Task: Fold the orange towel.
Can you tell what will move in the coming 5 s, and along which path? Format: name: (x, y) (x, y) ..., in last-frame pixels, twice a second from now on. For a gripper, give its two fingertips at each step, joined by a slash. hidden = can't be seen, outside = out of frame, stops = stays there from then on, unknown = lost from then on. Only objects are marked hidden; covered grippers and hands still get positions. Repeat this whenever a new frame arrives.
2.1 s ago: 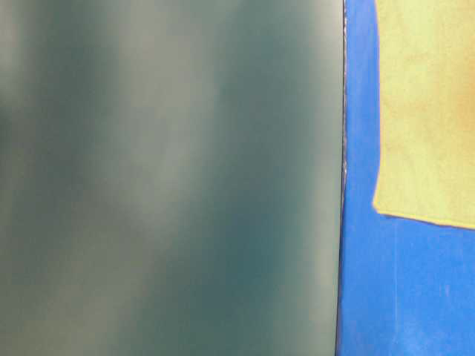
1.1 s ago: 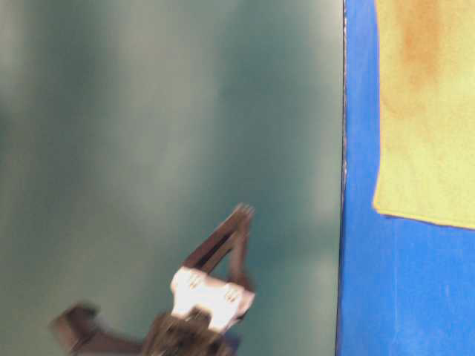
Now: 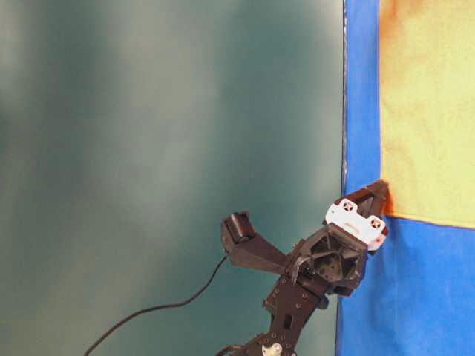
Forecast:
orange towel: (429, 110) (429, 110) (419, 112) (422, 111) (435, 109) (444, 110) (454, 111) stops
robot's left gripper: (367, 196)/(377, 180) (375, 186)/(377, 184) (328, 181)/(329, 178) (341, 178)/(343, 176) (410, 189)/(413, 188) outside (465, 194)/(471, 194) (424, 194)/(465, 197) (380, 192)/(412, 191) (411, 183)/(445, 175) (435, 191)/(463, 184)

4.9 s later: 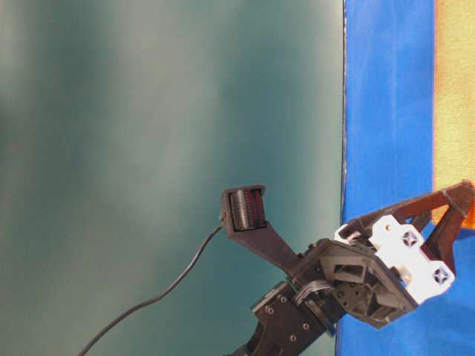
orange towel: (454, 113) (453, 115) (430, 123) (381, 120) (374, 111) (359, 83) (356, 77) (361, 39) (387, 23) (416, 90) (417, 123)
robot's left gripper: (434, 191)/(468, 184) (446, 189)/(450, 188) (380, 189)/(383, 189) (291, 191)/(292, 190) (281, 171)/(282, 171) (271, 89)/(272, 88) (270, 48)/(272, 47) outside outside (405, 96)/(409, 94) (413, 125)/(418, 124)
robot's right gripper: outside outside outside outside outside (261, 69)/(256, 62) (249, 130)/(244, 122) (252, 83)/(247, 75) (264, 74)/(259, 66) (297, 161)/(291, 153) (301, 172)/(294, 165)

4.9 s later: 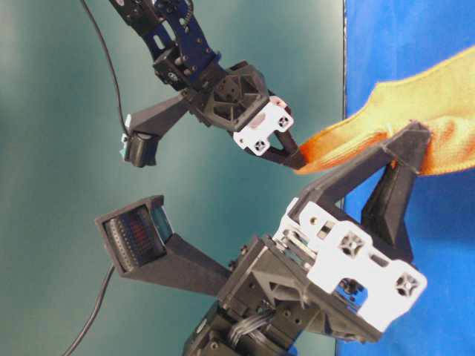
orange towel: (416, 123) (425, 123) (419, 135) (424, 150) (424, 150) (424, 150) (424, 150) (424, 150) (425, 149) (426, 148) (422, 147)
robot's left gripper: (410, 125)/(414, 124) (400, 122)/(433, 115) (321, 184)/(339, 188) (211, 285)/(210, 298) (196, 343)/outside (203, 335)/(203, 349) (235, 236)/(241, 225) (322, 205)/(339, 179) (352, 211)/(370, 186) (364, 199)/(366, 196) (355, 196)/(357, 194)
robot's right gripper: (299, 171)/(293, 163) (314, 176)/(292, 155) (283, 156)/(264, 138) (223, 67)/(215, 61) outside/(232, 8) outside/(241, 12) (267, 59)/(261, 46) (341, 107)/(329, 84) (387, 109)/(371, 86) (379, 106)/(374, 99) (372, 104)/(367, 96)

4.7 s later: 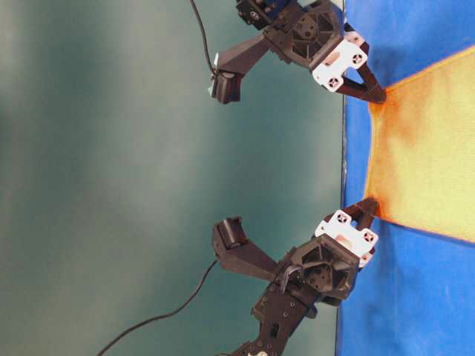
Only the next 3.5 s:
orange towel: (426, 148) (419, 147) (407, 146) (389, 142) (410, 139) (421, 138) (432, 136) (438, 135)
robot's left gripper: (364, 199)/(366, 196) (340, 193)/(342, 190) (324, 195)/(326, 192) (291, 199)/(293, 197) (353, 205)/(357, 205) (450, 215)/(456, 216) (442, 214)/(468, 217) (351, 236)/(381, 246)
robot's right gripper: (379, 106)/(375, 99) (360, 105)/(356, 97) (338, 108)/(334, 100) (293, 102)/(290, 94) (351, 74)/(346, 71) (438, 48)/(428, 48) (446, 57)/(430, 57) (365, 63)/(346, 64)

